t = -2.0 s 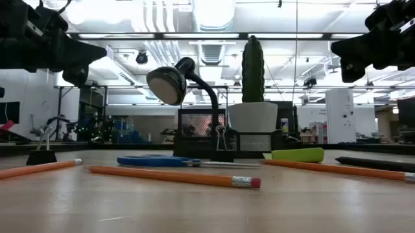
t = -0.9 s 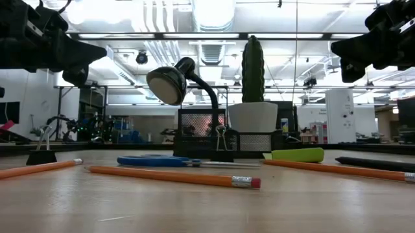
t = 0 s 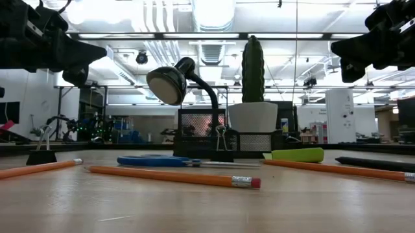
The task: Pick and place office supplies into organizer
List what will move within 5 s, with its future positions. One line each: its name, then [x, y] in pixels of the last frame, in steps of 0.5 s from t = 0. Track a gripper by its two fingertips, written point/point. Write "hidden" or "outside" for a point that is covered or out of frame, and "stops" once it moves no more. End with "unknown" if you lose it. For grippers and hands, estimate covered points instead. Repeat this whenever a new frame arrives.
robot's left gripper: [103, 60]/[103, 60] [103, 60]/[103, 60] [103, 60]/[103, 60] [103, 60]/[103, 60] [104, 44]/[104, 44] [103, 22]/[103, 20] [107, 13]/outside [126, 4]/outside [125, 1]/outside [128, 6]/outside [133, 13]/outside
robot's right gripper: [330, 48]/[330, 48] [330, 48]/[330, 48] [330, 48]/[330, 48] [330, 45]/[330, 45] [331, 23]/[331, 23] [327, 17]/[326, 18] outside [299, 9]/[299, 18] [286, 18]/[286, 26] [293, 11]/[291, 20] [301, 22]/[295, 31]

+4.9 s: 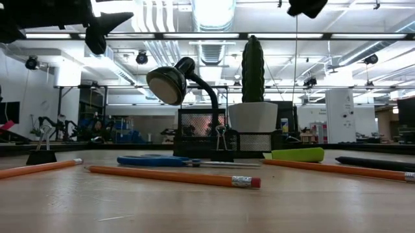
green eraser: [298, 155] [298, 155] [298, 155] [298, 155] [298, 155] [298, 155] [296, 155] [294, 152] [287, 137] [281, 119] [274, 94]
robot's left gripper: [132, 13]/outside [134, 15]/outside [135, 16]/[134, 2] [136, 17]/[135, 3] stops
robot's right gripper: [297, 10]/[292, 19] [306, 75]/[299, 78] [308, 133]/[299, 130] [291, 143]/[284, 137] [297, 158]/[290, 151] [298, 166]/[292, 160] [293, 164]/[290, 161] [292, 163]/[292, 163] [287, 147]/[287, 147] [276, 122]/[276, 122] [272, 93]/[272, 93]

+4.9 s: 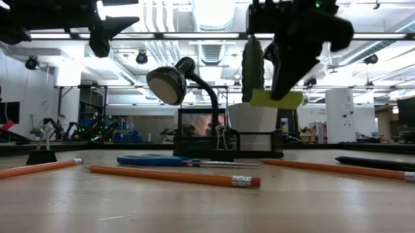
green eraser: [276, 99] [267, 72] [257, 76] [250, 87] [252, 105] [252, 114] [249, 117] [253, 130] [253, 139] [253, 142] [254, 143]
robot's right gripper: [273, 100]/[273, 100] [264, 73]/[264, 73] [258, 77]/[258, 77] [244, 87]/[244, 87] [250, 110]/[250, 110] [246, 115]/[246, 115] [246, 120]/[246, 120] [250, 135]/[250, 135] [248, 141]/[248, 141] [249, 146]/[249, 146] [249, 146]/[249, 146]

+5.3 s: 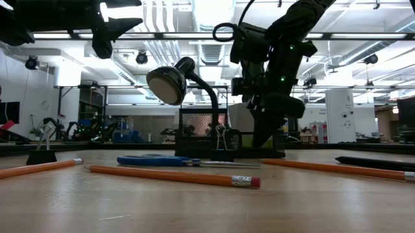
robot's right gripper: [255, 149]/[255, 149] [251, 146]/[251, 146] [251, 146]/[251, 146] [253, 147]/[253, 147] [253, 147]/[252, 146] [252, 133]/[252, 133] [245, 99]/[251, 103] [278, 93]/[287, 97] [319, 96]/[330, 98] [342, 132]/[357, 133] [344, 150]/[361, 151]

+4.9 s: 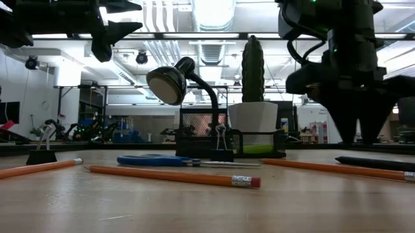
black pen: [379, 164] [379, 164] [379, 164] [379, 164] [378, 164] [377, 164] [373, 155] [346, 130] [291, 105] [246, 90] [217, 85]
robot's right gripper: [348, 148]/[365, 149] [334, 150]/[350, 151] [342, 161]/[359, 162] [348, 170]/[365, 170] [360, 171]/[366, 171] [366, 172]/[367, 172] [351, 160]/[353, 160] [309, 131]/[310, 131] [265, 104]/[266, 105] [222, 86]/[223, 87] [206, 78]/[207, 79]

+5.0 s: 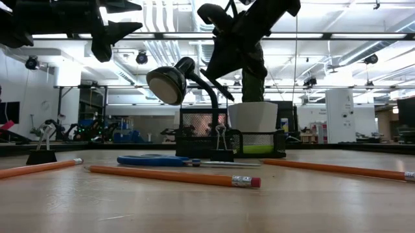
black pen: [217, 85] [202, 78] [196, 70] [197, 72] [197, 73] [196, 74] [201, 84] [207, 95] [214, 105] [216, 110] [218, 116]
robot's left gripper: [141, 24]/[141, 10] [141, 24]/[141, 10] [141, 24]/[141, 10] [141, 24]/[141, 9] [141, 23]/[140, 9] [141, 23]/[140, 9] [141, 24]/[141, 10] [143, 28]/[143, 15] [145, 33]/[146, 19] stops
robot's right gripper: [206, 78]/[207, 79] [194, 68]/[195, 68] [189, 58]/[189, 58] [190, 61]/[191, 61] [190, 63]/[190, 63] [191, 62]/[192, 63] [196, 75]/[197, 75] [202, 85]/[202, 85] [207, 93]/[208, 93] [210, 99]/[211, 99] [210, 102]/[211, 103]

